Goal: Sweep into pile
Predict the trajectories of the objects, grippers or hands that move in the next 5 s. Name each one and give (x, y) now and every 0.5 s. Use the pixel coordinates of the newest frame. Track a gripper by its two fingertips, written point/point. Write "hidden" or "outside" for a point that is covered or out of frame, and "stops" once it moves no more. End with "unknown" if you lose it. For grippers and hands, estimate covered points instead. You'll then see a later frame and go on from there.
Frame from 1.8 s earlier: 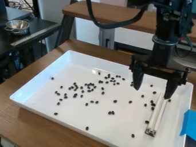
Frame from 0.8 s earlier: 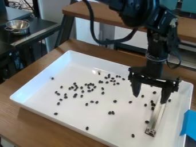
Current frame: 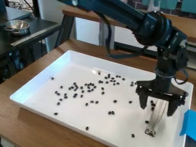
silver metal bar: (157, 113) (157, 113) (151, 113) (125, 108) (98, 100) (104, 97) (129, 94) (153, 97) (168, 107) (175, 109) (171, 109)
black beans: (100, 92) (100, 92) (99, 92) (97, 91) (93, 91) (92, 91) stops
black robot gripper: (143, 109)/(169, 116) (148, 111)/(166, 116) (145, 113)/(157, 116) (120, 105)/(131, 109) (93, 97)/(103, 100) (99, 95)/(109, 97) (124, 92)/(135, 95) (149, 95)/(161, 98) (163, 106)/(175, 109) (170, 107)/(182, 110) (166, 107)/(178, 110)

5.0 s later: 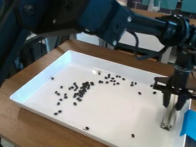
silver metal bar: (171, 109) (152, 101) (135, 94) (120, 89) (101, 86) (84, 84) (68, 84) (65, 78) (105, 77) (150, 102) (173, 132)
black beans: (91, 91) (91, 91) (89, 90) (87, 90) (83, 90) (77, 90) (68, 92) (63, 93) stops
black robot gripper: (166, 107)/(178, 110) (147, 100)/(158, 102) (130, 93)/(141, 95) (116, 88)/(126, 90) (97, 85)/(107, 87) (79, 85)/(89, 84) (64, 86)/(74, 83) (60, 80)/(70, 76) (100, 79)/(111, 75) (143, 102)/(155, 100) (164, 130)/(179, 129)

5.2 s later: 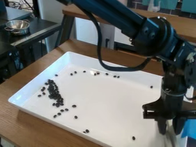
silver metal bar: (170, 136) (166, 140) (161, 143) (154, 138) (121, 124) (91, 112) (67, 105) (62, 96) (70, 86) (119, 98) (146, 103)
black beans: (63, 94) (63, 94) (63, 94) (63, 94) (62, 93) (62, 93) (60, 93) (58, 93) stops
black robot gripper: (163, 134)/(177, 134) (159, 140)/(174, 140) (154, 141)/(168, 142) (147, 136)/(161, 138) (115, 120)/(127, 123) (85, 109)/(97, 112) (61, 102)/(72, 105) (57, 93)/(68, 96) (65, 83)/(76, 86) (114, 96)/(124, 100) (141, 101)/(153, 106)

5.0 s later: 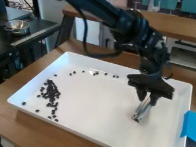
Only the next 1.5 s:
silver metal bar: (146, 103) (150, 101) (148, 100) (139, 95)
black robot gripper: (141, 101)/(153, 106) (145, 100)/(157, 103) (144, 99)/(155, 102) (134, 94)/(145, 96)

